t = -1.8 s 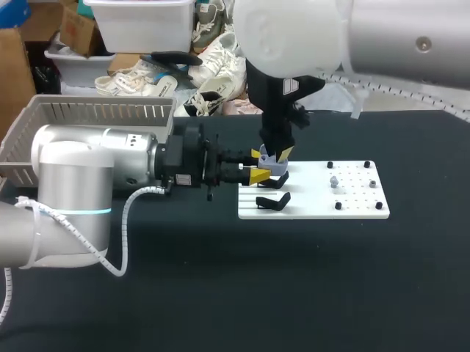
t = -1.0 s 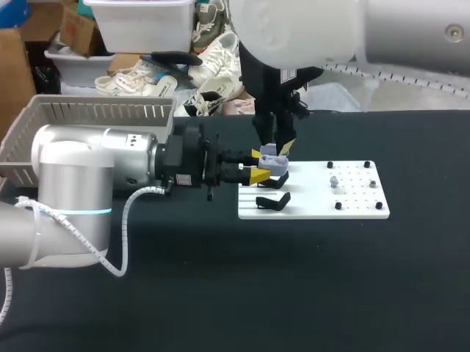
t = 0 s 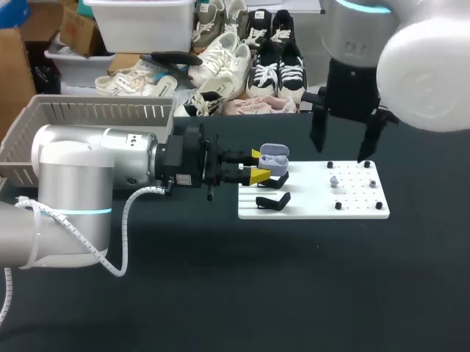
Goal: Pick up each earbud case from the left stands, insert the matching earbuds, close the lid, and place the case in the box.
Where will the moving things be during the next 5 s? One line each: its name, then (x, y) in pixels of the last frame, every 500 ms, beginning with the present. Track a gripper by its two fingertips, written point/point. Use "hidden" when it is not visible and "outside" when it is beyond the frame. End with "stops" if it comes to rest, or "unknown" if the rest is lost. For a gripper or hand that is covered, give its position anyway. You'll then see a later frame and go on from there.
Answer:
lavender earbud: (334, 181) (334, 181) (334, 181) (334, 181) (334, 181) (334, 181) (334, 181) (333, 181) (336, 173) (339, 165) (325, 153)
robot's right gripper: (324, 150)/(359, 159) (333, 166)/(356, 174) (329, 168)/(349, 177) (329, 171)/(346, 181) (327, 172)/(343, 183) (327, 176)/(341, 186) (326, 178)/(339, 186) (328, 180)/(339, 188) (331, 181)/(336, 184) (338, 168)/(343, 172) (338, 149)/(345, 153)

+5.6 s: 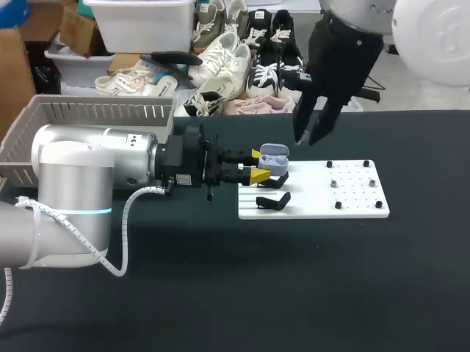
lavender earbud: (303, 138) (291, 140) (279, 143) (270, 146) (270, 148) (270, 150) (270, 151) (270, 153) (269, 156) stops
robot's right gripper: (302, 139)/(311, 141) (270, 144)/(279, 145) (266, 143)/(275, 144) (264, 148)/(272, 148) (268, 150)/(276, 150) (266, 151)/(274, 151) (266, 154)/(274, 153) (267, 154)/(274, 154) (267, 157)/(275, 157) (262, 157)/(277, 156) (266, 132)/(310, 134)

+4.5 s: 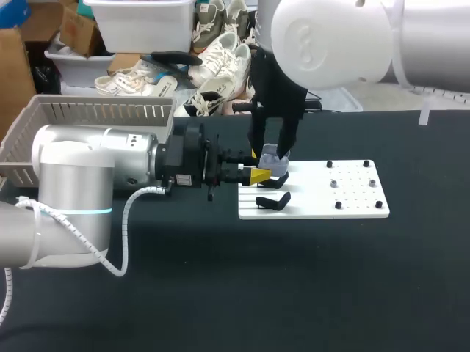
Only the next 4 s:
lavender earbud case: (274, 161) (274, 161) (273, 160) (270, 157) (266, 154) (238, 139) (171, 106) (154, 97) (137, 88)
robot's left gripper: (269, 161)/(269, 172) (269, 161)/(269, 172) (269, 161)/(269, 172) (269, 162)/(269, 172) (269, 161)/(269, 172) (242, 138)/(243, 149) (165, 106)/(169, 115) (125, 95)/(132, 102) (131, 89)/(137, 95)
robot's right gripper: (262, 157)/(277, 156) (266, 132)/(310, 134) (280, 140)/(329, 144) (279, 149)/(329, 153) (291, 128)/(342, 135) (313, 132)/(364, 142) stops

